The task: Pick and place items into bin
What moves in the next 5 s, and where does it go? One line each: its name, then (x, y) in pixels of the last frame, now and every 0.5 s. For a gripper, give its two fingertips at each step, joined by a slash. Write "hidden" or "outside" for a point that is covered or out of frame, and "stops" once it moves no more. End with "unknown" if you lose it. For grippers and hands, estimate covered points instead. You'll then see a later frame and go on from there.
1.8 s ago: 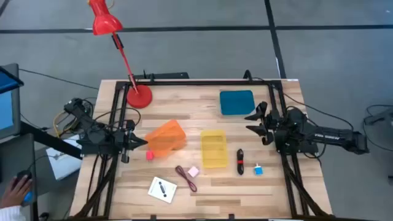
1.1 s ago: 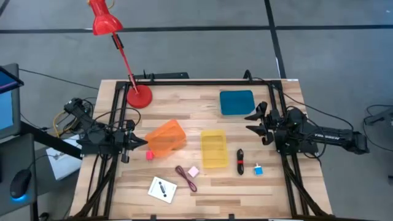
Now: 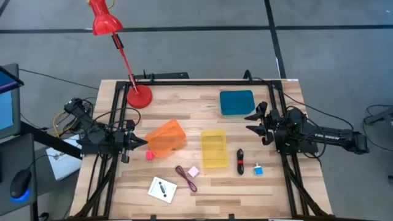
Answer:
robot's left gripper: (148, 143)/(148, 143) (148, 142)/(148, 142) (148, 143)/(148, 143) (146, 141)/(146, 143) (143, 131)/(142, 138) (152, 147)/(151, 153) (149, 161)/(149, 166) (144, 155)/(146, 162) (146, 148)/(148, 158) stops

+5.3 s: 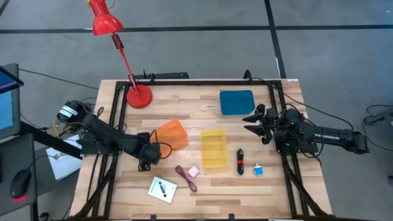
red charger plug: hidden hidden hidden hidden hidden (168, 139) hidden (173, 133) stops
robot's left gripper: (148, 150)/(149, 158) (148, 148)/(148, 157) (152, 135)/(152, 144) (170, 128)/(170, 136) (167, 132)/(167, 140) (166, 132)/(165, 140) (168, 126)/(167, 135) (173, 117)/(172, 127) (168, 90)/(170, 102) (151, 92)/(155, 103) (153, 98)/(156, 110)
robot's right gripper: (244, 126)/(242, 120) (244, 126)/(242, 120) (244, 126)/(242, 120) (244, 126)/(242, 120) (242, 128)/(241, 122) (241, 128)/(241, 122) (242, 128)/(241, 122) (244, 119)/(243, 113) (242, 116)/(243, 110) (240, 159)/(242, 156) (257, 178)/(261, 175)

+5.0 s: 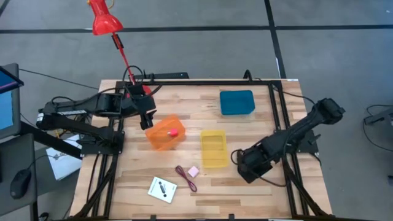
blue charger plug: hidden (259, 170) (259, 170) (259, 170) (259, 170) (259, 170) (259, 170) hidden hidden hidden (167, 127)
robot's left gripper: (153, 98)/(156, 110) (153, 99)/(156, 110) (153, 100)/(156, 111) (153, 100)/(156, 111) (153, 100)/(156, 111) (153, 100)/(155, 111) (153, 100)/(155, 111) (152, 100)/(156, 111) (146, 89)/(152, 99) (136, 86)/(143, 95) (139, 91)/(145, 100)
robot's right gripper: (257, 178)/(261, 175) (260, 174)/(269, 168) (258, 173)/(268, 169) (255, 173)/(264, 169) (254, 173)/(264, 170) (254, 173)/(263, 170) (256, 172)/(261, 170) (250, 175)/(254, 172) (212, 143)/(215, 139) (178, 123)/(180, 118) (164, 128)/(165, 123)

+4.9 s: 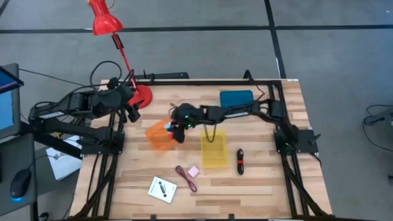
blue charger plug: (168, 126) (164, 129) (161, 134) (161, 140) stops
light pink charger plug: (193, 172) (193, 172) (193, 172) (193, 172) (193, 172) (193, 172) (193, 172) (193, 172) (193, 172) (191, 169) (188, 164)
robot's left gripper: (138, 90)/(145, 100) (141, 94)/(147, 103) (142, 94)/(148, 104) (142, 94)/(148, 103) (145, 101)/(151, 110) (170, 135)/(168, 146) (185, 152)/(186, 162) (195, 167)/(195, 178) (193, 162)/(195, 173) stops
robot's right gripper: (168, 129)/(169, 125) (162, 134)/(164, 130) (162, 138)/(163, 132) (162, 133)/(164, 127) (172, 125)/(174, 118) (207, 124)/(208, 117) (223, 124)/(226, 117) (223, 115)/(226, 108) stops

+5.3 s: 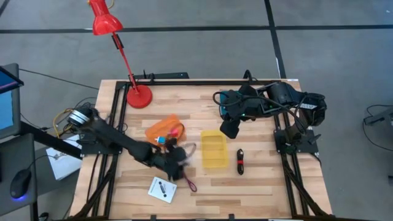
light pink charger plug: (186, 161) hidden (165, 137) (165, 137) (164, 139) stops
robot's left gripper: (187, 154)/(189, 162) (159, 127)/(163, 133) (162, 132)/(166, 138) (164, 133)/(168, 140) (166, 130)/(171, 139) (167, 121)/(169, 132) (158, 128)/(161, 139) (178, 162)/(173, 172) (190, 177)/(184, 187) (189, 177)/(184, 185) (189, 174)/(189, 174)
robot's right gripper: (222, 116)/(225, 110) (222, 116)/(225, 110) (222, 116)/(225, 110) (222, 116)/(225, 110) (222, 116)/(225, 110) (221, 127)/(224, 122) (231, 136)/(235, 130) (249, 130)/(254, 127) (246, 138)/(251, 135) (243, 140)/(247, 137) (243, 140)/(247, 137)

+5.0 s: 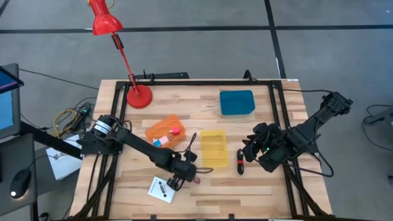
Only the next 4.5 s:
maroon coiled cable: (187, 174) (205, 156) (214, 152) stops
robot's left gripper: (189, 174)/(189, 174) (208, 153)/(207, 154) (216, 154)/(215, 154) (215, 154)/(214, 154) (216, 150)/(214, 152) (222, 143)/(220, 146) (217, 119)/(215, 123) (191, 92)/(191, 98) (181, 95)/(181, 100) (170, 100)/(170, 105)
robot's right gripper: (243, 140)/(247, 137) (243, 140)/(247, 137) (243, 140)/(247, 136) (243, 140)/(247, 137) (243, 140)/(247, 137) (246, 154)/(250, 151) (239, 164)/(243, 160) (240, 170)/(246, 165) (239, 167)/(247, 163) (238, 165)/(245, 160)

